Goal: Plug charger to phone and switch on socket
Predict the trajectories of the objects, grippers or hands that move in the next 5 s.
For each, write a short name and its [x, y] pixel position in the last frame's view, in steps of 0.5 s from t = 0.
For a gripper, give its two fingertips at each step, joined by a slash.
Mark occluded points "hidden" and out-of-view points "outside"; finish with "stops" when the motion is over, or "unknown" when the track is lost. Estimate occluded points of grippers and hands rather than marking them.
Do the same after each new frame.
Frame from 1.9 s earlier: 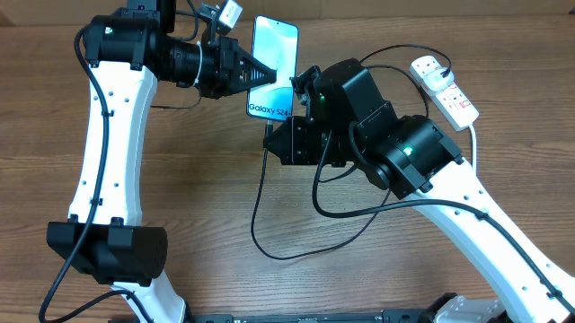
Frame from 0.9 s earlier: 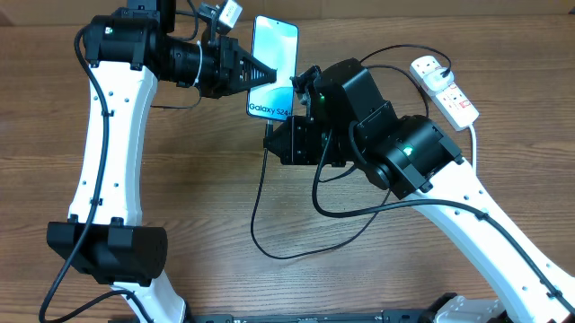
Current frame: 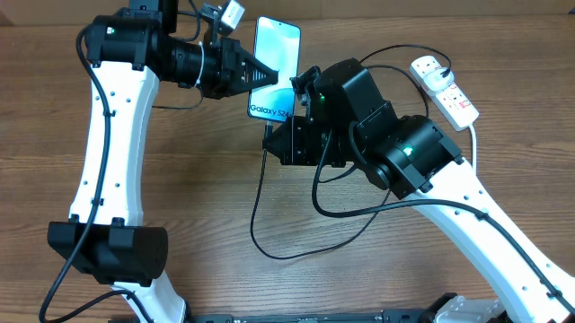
Galaxy smartphone: [274, 69] [278, 70] [277, 69] [274, 69] [269, 73] [250, 96] [286, 125] [289, 136] stops
robot's left gripper: [275, 78]/[275, 78] [277, 79]/[277, 79] [277, 79]/[277, 79] [274, 79]/[274, 79] [267, 83]/[267, 83] [252, 106]/[252, 106] [285, 129]/[285, 129] [289, 140]/[289, 140] [286, 141]/[286, 141] stops
robot's right gripper: [269, 144]/[269, 144] [273, 145]/[273, 145] [274, 143]/[274, 143] [270, 139]/[270, 139] [262, 131]/[293, 135] [318, 126]/[364, 139] [382, 111]/[426, 136] [378, 112]/[420, 136] stops

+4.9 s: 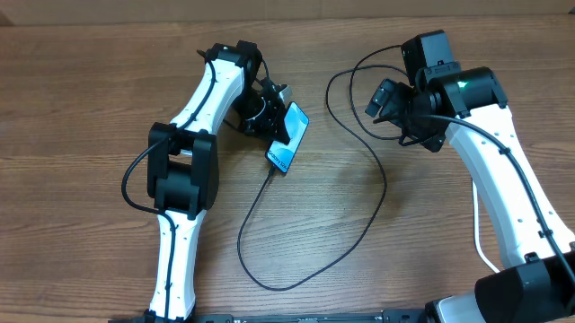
robot's left gripper: [286, 141]/[287, 141] [278, 144]/[282, 144] [269, 144]/[279, 145] [261, 146]/[277, 147] [220, 72]/[260, 72] [175, 39]/[233, 50] [171, 40]/[230, 51] stops
robot's right gripper: [376, 110]/[418, 133] [376, 110]/[418, 134] [377, 112]/[419, 136] [377, 114]/[419, 137] [407, 89]/[451, 113] [430, 93]/[469, 116] [469, 43]/[512, 63] [480, 63]/[519, 83] [464, 77]/[501, 95] [460, 82]/[495, 102] [459, 86]/[493, 105]

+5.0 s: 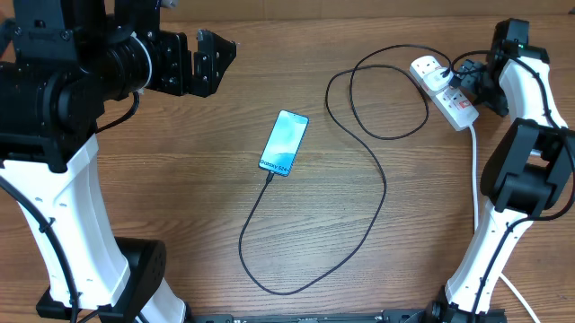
robot's right gripper: [459, 86]/[493, 105] [457, 87]/[491, 107] [454, 88]/[488, 108] [448, 99]/[483, 118] [490, 78]/[537, 107] [464, 133]/[524, 152] [470, 194]/[530, 213] [470, 194]/[530, 213] [461, 193]/[520, 209] [425, 199]/[478, 197] [395, 194]/[442, 179]

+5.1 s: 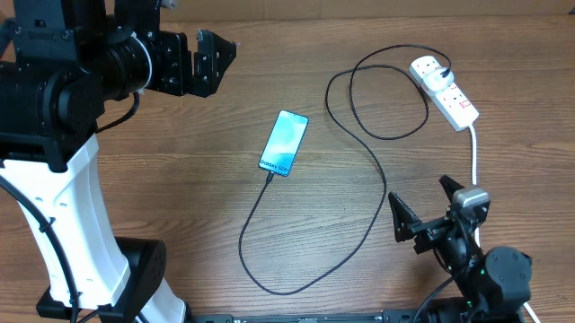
robot's left gripper: [170, 40]/[230, 51] [170, 40]/[230, 51] [170, 40]/[230, 51] [170, 40]/[230, 51] [170, 40]/[230, 51] [170, 40]/[230, 51] [170, 40]/[230, 51] [170, 40]/[230, 51] [170, 40]/[230, 51] [165, 40]/[225, 50] [177, 70]/[231, 78]
robot's right gripper: [393, 194]/[439, 177] [387, 193]/[433, 173] [382, 195]/[428, 174] [390, 191]/[437, 175] [398, 186]/[447, 175] [403, 184]/[452, 176] stops

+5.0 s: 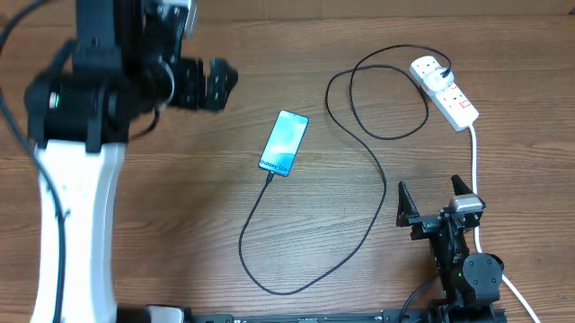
robot's left gripper: [177, 70]/[231, 78] [144, 125]/[204, 136] [148, 169]/[204, 180] [145, 189]/[199, 195] [146, 181]/[199, 187] [149, 180]/[201, 185] [136, 185]/[187, 181] [140, 193]/[189, 188] stops

